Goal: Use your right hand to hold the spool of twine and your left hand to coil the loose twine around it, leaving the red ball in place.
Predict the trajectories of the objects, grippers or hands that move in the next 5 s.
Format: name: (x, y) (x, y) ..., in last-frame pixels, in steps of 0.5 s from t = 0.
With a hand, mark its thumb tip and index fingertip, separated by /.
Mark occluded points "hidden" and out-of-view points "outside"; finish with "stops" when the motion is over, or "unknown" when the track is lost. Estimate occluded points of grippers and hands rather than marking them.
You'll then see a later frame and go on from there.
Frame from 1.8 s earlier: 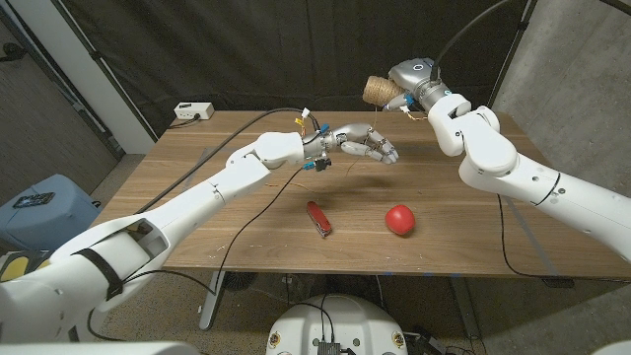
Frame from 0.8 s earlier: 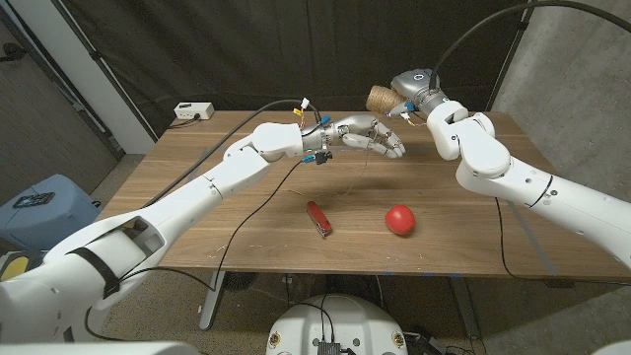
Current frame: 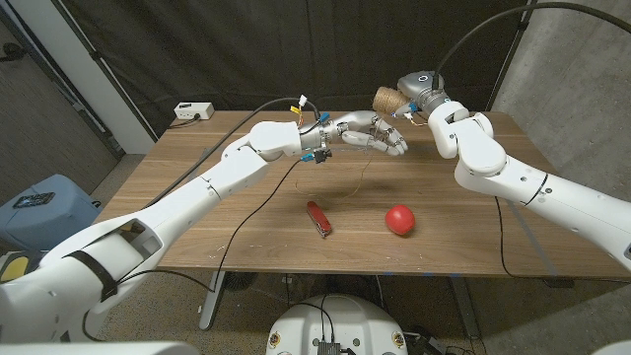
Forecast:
spool of brown twine: (392, 103) (394, 104) (395, 106) (395, 109) (394, 114) (393, 119) (392, 125) (388, 130) (383, 134) (379, 136) (377, 137)
left robot hand: (397, 153)/(403, 152) (399, 149)/(405, 149) (400, 142)/(406, 142) (400, 136)/(406, 135) (400, 129)/(407, 128) (399, 122)/(406, 120) (396, 110)/(403, 108) (394, 101)/(401, 100) (393, 96)/(400, 95) (392, 93)/(399, 92) (390, 90)/(397, 89)
right robot hand: (392, 116)/(397, 94) (395, 117)/(400, 95) (397, 120)/(401, 98) (398, 123)/(401, 100) (396, 127)/(399, 105) (394, 134)/(398, 109) (391, 139)/(397, 114) (388, 144)/(393, 118) (384, 147)/(387, 122) (379, 150)/(383, 124) (379, 151)/(381, 125)

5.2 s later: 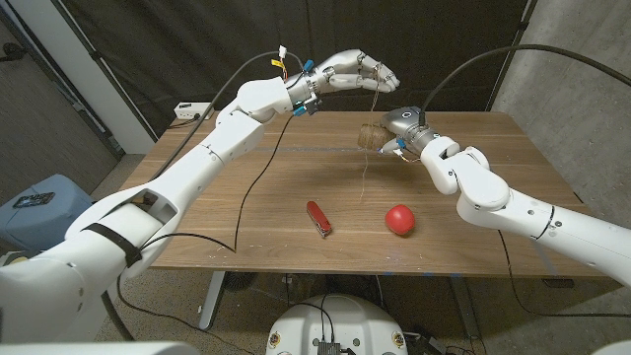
left robot hand: (388, 89)/(395, 88) (386, 87)/(393, 86) (385, 86)/(392, 86) (385, 86)/(392, 86) (384, 89)/(391, 88) (384, 89)/(390, 89) (384, 89)/(390, 88) (383, 89)/(390, 88) (381, 90)/(387, 89) (377, 91)/(383, 91) (375, 93)/(380, 93)

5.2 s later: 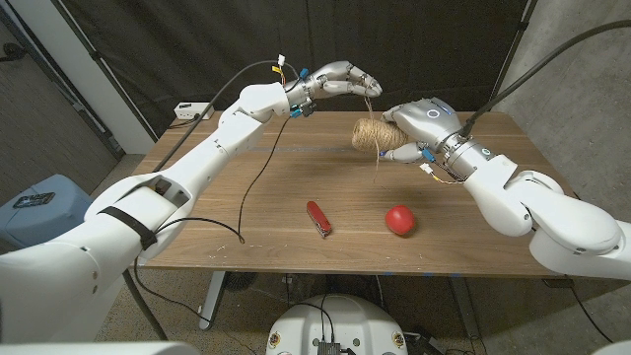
spool of brown twine: (381, 135) (386, 131) (390, 124) (394, 116) (398, 110) (402, 106) (406, 100) (409, 94) (411, 87) (411, 82) (408, 80)
left robot hand: (375, 94)/(380, 94) (375, 97)/(380, 97) (372, 101)/(378, 101) (370, 105)/(376, 105) (369, 111)/(375, 111) (370, 120)/(375, 119) (370, 125)/(375, 125) (370, 130)/(375, 130) (371, 131)/(376, 131) (371, 135)/(376, 134) (371, 140)/(376, 139)
right robot hand: (381, 155)/(382, 119) (387, 151)/(388, 115) (390, 144)/(392, 107) (392, 137)/(396, 99) (396, 131)/(400, 94) (399, 126)/(405, 90) (403, 120)/(410, 84) (406, 114)/(414, 78) (408, 108)/(416, 71) (407, 103)/(416, 66) (404, 101)/(413, 64)

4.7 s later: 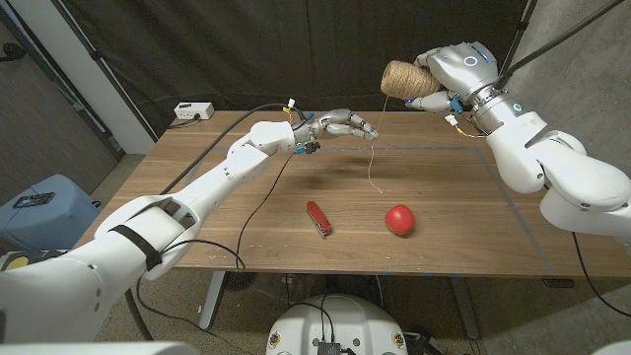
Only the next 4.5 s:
spool of brown twine: (410, 81) (407, 79) (405, 78) (401, 78) (397, 79) (389, 80) (385, 79) (380, 78) (375, 81) (372, 83)
left robot hand: (371, 137)/(376, 136) (371, 142)/(376, 141) (371, 144)/(376, 143) (370, 146)/(375, 145) (367, 149)/(372, 148) (359, 151)/(365, 150) (353, 150)/(359, 149) (352, 152)/(357, 151) (350, 155)/(357, 154) (349, 157)/(356, 156)
right robot hand: (406, 103)/(415, 65) (402, 101)/(411, 63) (400, 100)/(408, 63) (397, 100)/(404, 64) (393, 100)/(400, 64) (386, 99)/(393, 65) (381, 99)/(389, 64) (377, 98)/(383, 64) (372, 100)/(378, 68) (369, 102)/(375, 70)

